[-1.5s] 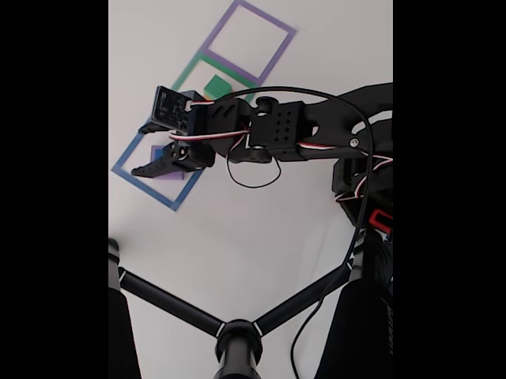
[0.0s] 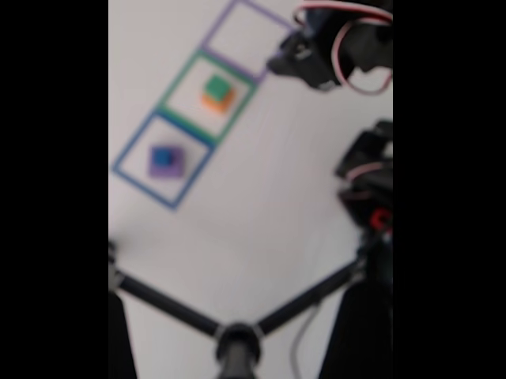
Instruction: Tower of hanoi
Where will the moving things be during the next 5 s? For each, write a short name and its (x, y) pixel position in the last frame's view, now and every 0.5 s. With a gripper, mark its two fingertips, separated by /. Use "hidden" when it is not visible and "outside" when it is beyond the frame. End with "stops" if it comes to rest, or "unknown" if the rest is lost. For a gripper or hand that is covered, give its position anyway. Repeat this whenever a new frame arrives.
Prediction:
black robot gripper: (267, 65)/(281, 47) (246, 76)/(266, 49) (225, 87)/(251, 52) (203, 99)/(236, 54) (205, 107)/(235, 64) (203, 113)/(232, 70) (200, 114)/(227, 73) (197, 116)/(223, 75) (196, 114)/(221, 76) (197, 109)/(220, 76) (200, 102)/(219, 76)

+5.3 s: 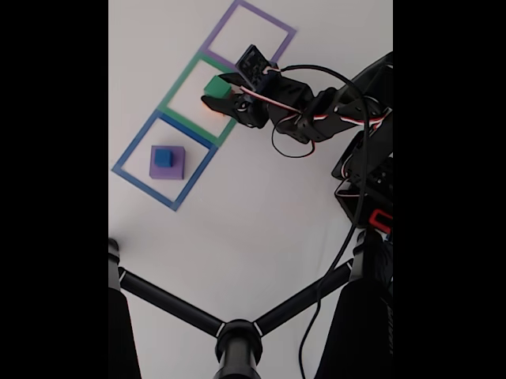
green cube: (217, 89) (217, 89) (217, 88) (210, 83) (210, 41) hidden hidden hidden hidden hidden (262, 33)
black robot gripper: (202, 98)/(218, 76) (202, 96)/(218, 75) (202, 95)/(217, 75) (195, 91)/(210, 70) (195, 52)/(215, 28) (229, 0)/(248, 0) (243, 0)/(263, 0) (257, 0)/(277, 0) (255, 10)/(276, 7) (250, 23)/(271, 15) (246, 33)/(268, 22)

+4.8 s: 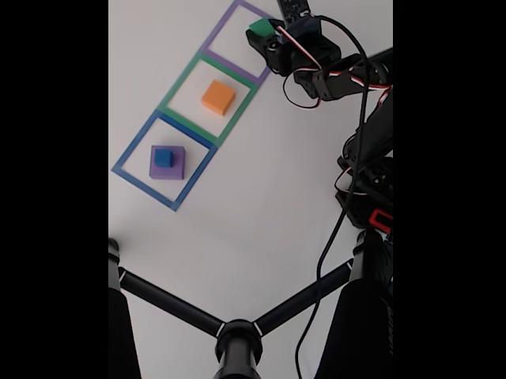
green cube: (263, 31) (261, 36) (260, 41) (258, 43) (258, 43) hidden hidden hidden (258, 43) stops
black robot gripper: (247, 31)/(268, 20) (244, 37)/(267, 24) (241, 43)/(266, 29) (229, 37)/(259, 19) (243, 31)/(258, 18) (230, 59)/(243, 44) (218, 87)/(228, 69) (206, 115)/(213, 95) (186, 149)/(199, 109) (180, 164)/(192, 120) (177, 175)/(186, 130)

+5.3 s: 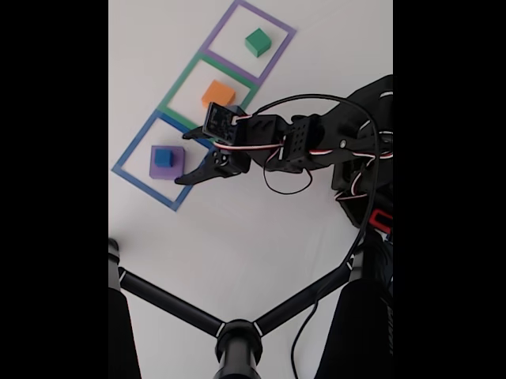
small blue cube: (164, 158) (164, 158) (164, 158) (164, 158) (164, 158) (164, 158) (163, 157) (162, 156) (155, 151) (149, 146) (146, 124)
black robot gripper: (175, 181)/(183, 137) (161, 183)/(168, 138) (157, 188)/(163, 143) (155, 190)/(160, 144) (153, 191)/(158, 145) (151, 192)/(155, 146) (151, 178)/(155, 146) (149, 166)/(153, 145) (142, 161)/(146, 140) (136, 155)/(140, 134) (132, 133)/(138, 112)

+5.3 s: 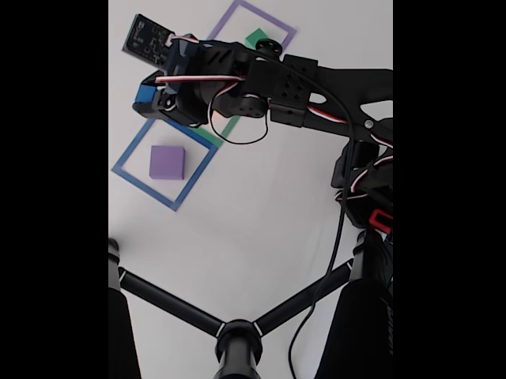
small blue cube: (146, 95) (187, 27) hidden hidden (274, 14) (271, 17) (267, 21) (262, 29) (261, 33) stops
black robot gripper: (133, 106)/(142, 84) (175, 36)/(188, 24) outside (258, 0)/(275, 0) (259, 9)/(277, 2) (257, 16)/(275, 6) (253, 18)/(270, 9) (247, 27)/(264, 17) (246, 31)/(264, 21) (236, 35)/(261, 21) (234, 19)/(257, 8)

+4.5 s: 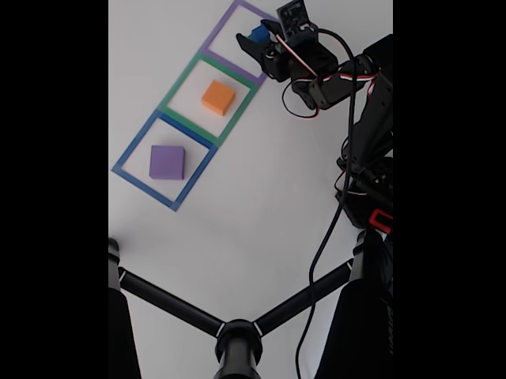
black robot gripper: (236, 35)/(261, 21) (234, 19)/(257, 8) (240, 20)/(258, 8) (251, 42)/(267, 26) (238, 76)/(263, 45) (220, 103)/(250, 61) (209, 118)/(238, 73) (212, 121)/(241, 78) (211, 124)/(238, 83) (205, 121)/(229, 83) (205, 113)/(227, 84)

